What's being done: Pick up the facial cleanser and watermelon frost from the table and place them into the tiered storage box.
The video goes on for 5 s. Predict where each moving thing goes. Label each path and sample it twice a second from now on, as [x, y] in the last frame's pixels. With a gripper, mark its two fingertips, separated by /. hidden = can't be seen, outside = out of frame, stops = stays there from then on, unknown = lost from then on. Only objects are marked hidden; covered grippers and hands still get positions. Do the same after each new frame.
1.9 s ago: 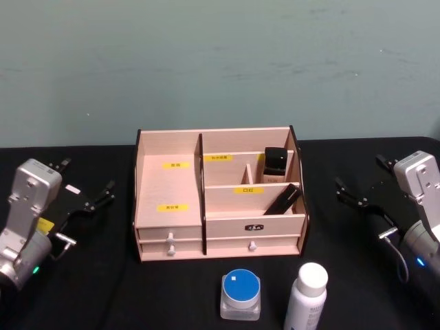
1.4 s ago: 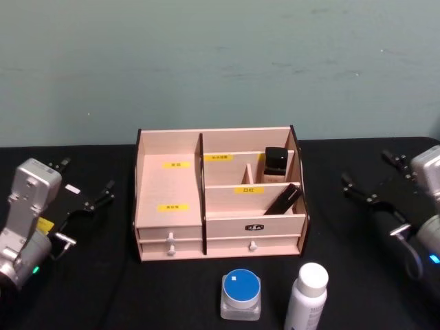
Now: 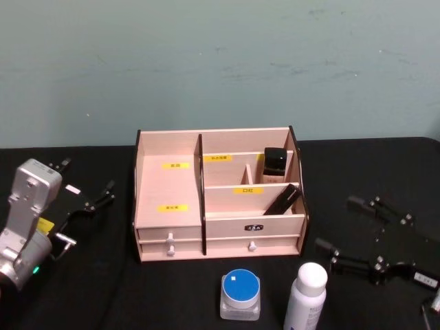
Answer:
white bottle: [306, 303] [306, 303] [306, 303] [306, 303] [306, 303] [306, 303] [306, 302] [301, 288] [276, 223] [259, 156] [245, 136]
robot's right gripper: [321, 240]/[353, 199] [306, 268]/[337, 228] [298, 284]/[327, 245] [294, 296]/[322, 258] [291, 308]/[318, 272] [290, 310]/[317, 275] [294, 302]/[312, 281] [292, 294]/[309, 272] [263, 220]/[282, 197] [243, 150]/[263, 129] [235, 131]/[254, 114]

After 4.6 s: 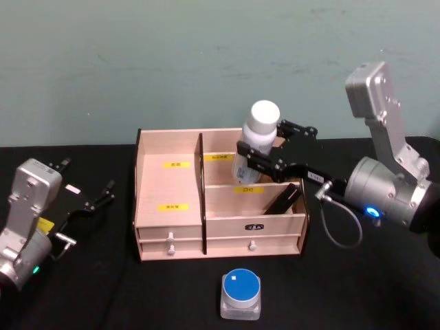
white bottle: [256, 142] [243, 134] [234, 140] [233, 144] [231, 145] [228, 153] [226, 162] stops
robot's right gripper: [244, 140]/[264, 121] [230, 133]/[250, 116] [224, 139]/[242, 122] [222, 141]/[240, 124] [220, 143]/[238, 127] [218, 152]/[235, 136] [215, 156]/[239, 133] [226, 131]/[255, 100] [211, 205]/[236, 168] [215, 282]/[236, 242] [226, 307]/[245, 265]

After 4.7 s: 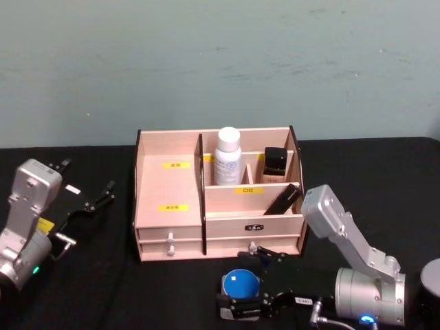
clear jar with blue lid: [241, 295] [240, 294] [239, 294] [239, 294] [239, 294] [239, 294] [239, 294] [239, 294] [238, 295] [230, 288] [201, 249]
robot's right gripper: [222, 295]/[242, 254] [227, 307]/[246, 264] [225, 299]/[245, 256] [226, 302]/[246, 261] [225, 304]/[245, 263] [223, 302]/[243, 261] [223, 302]/[243, 261] [223, 304]/[242, 263] [225, 297]/[239, 268] [223, 296]/[237, 267] [185, 248]/[201, 217]

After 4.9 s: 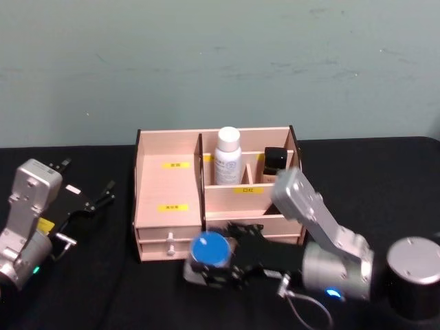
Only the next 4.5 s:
clear jar with blue lid: [208, 259] [174, 208] [177, 188] [175, 188] [175, 195] stops
robot's right gripper: [196, 260]/[212, 229] [160, 208]/[178, 178] [164, 187]/[182, 161] [162, 187]/[180, 161] [160, 192]/[183, 157] [161, 181]/[186, 144] [214, 117]/[251, 80] [314, 114]/[359, 91] [331, 176]/[373, 159] [330, 181]/[372, 164]

